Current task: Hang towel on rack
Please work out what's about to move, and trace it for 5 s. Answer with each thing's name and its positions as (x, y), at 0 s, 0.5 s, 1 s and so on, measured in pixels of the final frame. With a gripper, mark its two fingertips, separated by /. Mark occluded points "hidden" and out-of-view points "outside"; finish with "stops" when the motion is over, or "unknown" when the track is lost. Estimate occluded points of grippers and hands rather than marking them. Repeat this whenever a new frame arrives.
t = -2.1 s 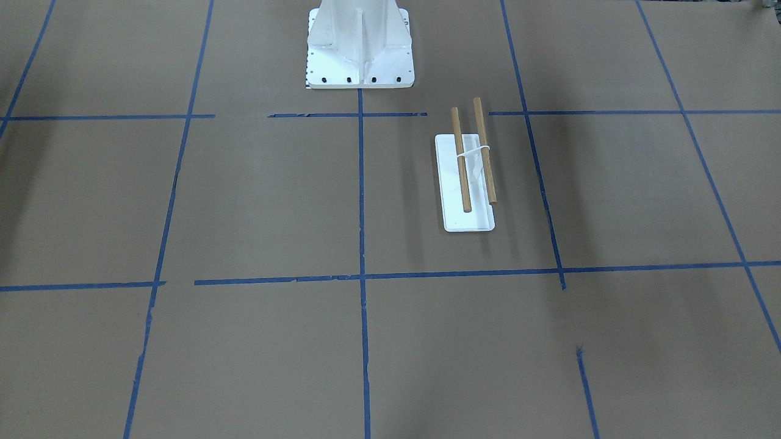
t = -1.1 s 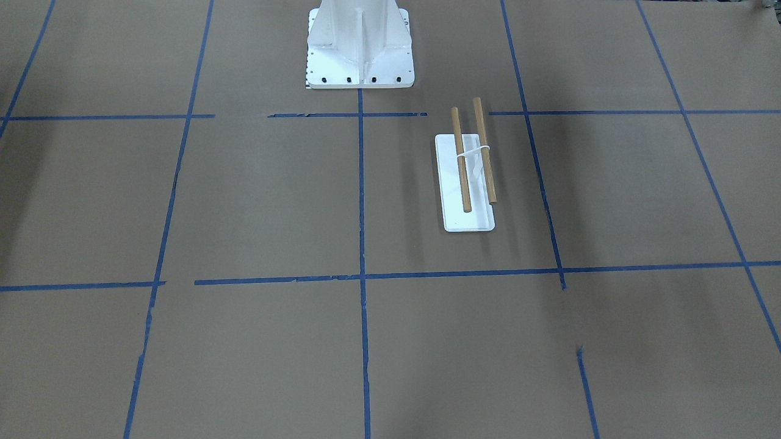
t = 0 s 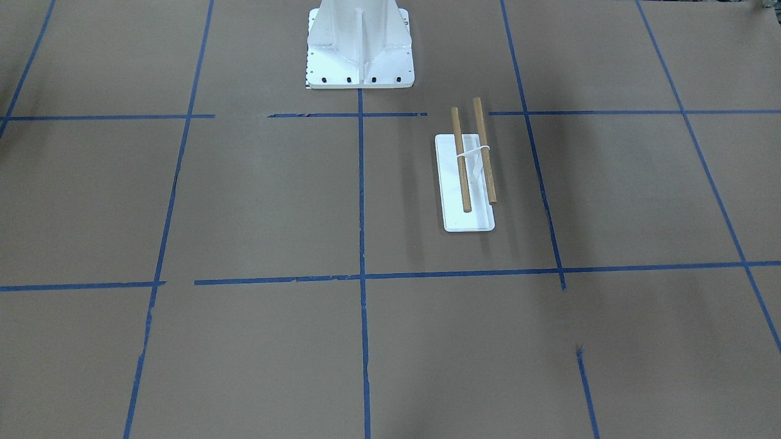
purple towel: hidden hidden hidden hidden hidden hidden (134, 250) (230, 204) (326, 158) (337, 145) (338, 143)
robot's left gripper: outside outside outside outside outside outside/(775, 199) (679, 228)/(640, 216) (552, 208)/(519, 196) (462, 178)/(427, 165) (409, 164)/(370, 149) (380, 158)/(340, 142)
robot's right gripper: outside outside outside outside outside outside (158, 226)/(155, 227) (294, 164)/(291, 165) (339, 139)/(337, 141) (349, 130)/(346, 132) (351, 126)/(348, 128)

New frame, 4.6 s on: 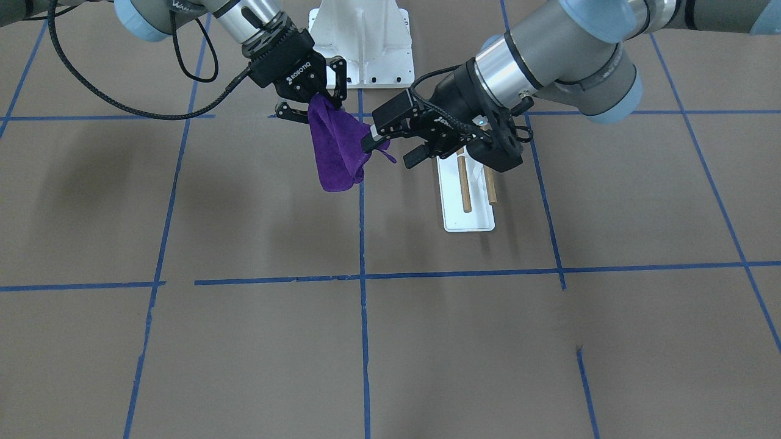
purple towel: (338, 144) (338, 143) (339, 142) (339, 141) (347, 160) (355, 180) (359, 186) (363, 175) (372, 145) (391, 120) (461, 125)
robot's left gripper: (403, 164)/(364, 148) (378, 157)/(339, 141) (366, 150)/(330, 134) (346, 144)/(341, 142) (346, 144)/(345, 144) (345, 142)/(344, 141) (344, 137)/(343, 137) (345, 141)/(344, 140) (357, 116)/(356, 116) (396, 79)/(395, 79) (486, 78)/(485, 78)
robot's right gripper: (349, 129)/(347, 131) (351, 126)/(348, 128) (351, 125)/(349, 127) (351, 125)/(348, 128) (352, 124)/(349, 127) (363, 105)/(330, 133) (316, 65)/(273, 95) (245, 71)/(193, 88) (154, 122)/(92, 134) (38, 152)/outside outside

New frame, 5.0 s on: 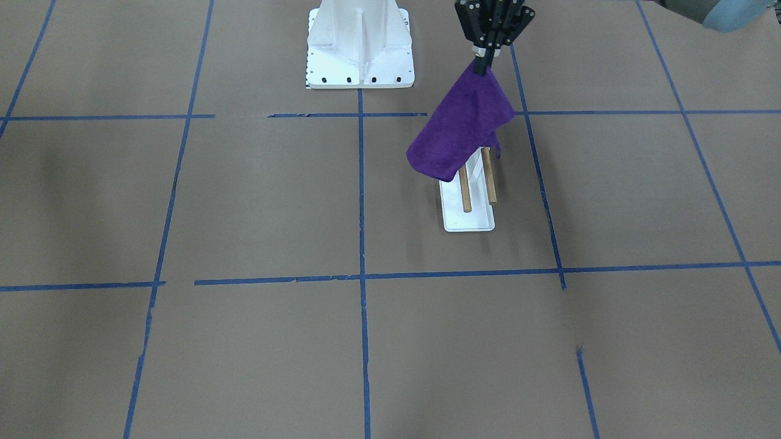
purple towel: (461, 124) (463, 136) (465, 148) stops
robot's left gripper: (482, 77)/(481, 77) (550, 106)/(549, 106) (570, 134)/(561, 137) (598, 129)/(550, 142) (672, 168)/(614, 172) outside/(720, 199) outside outside stops

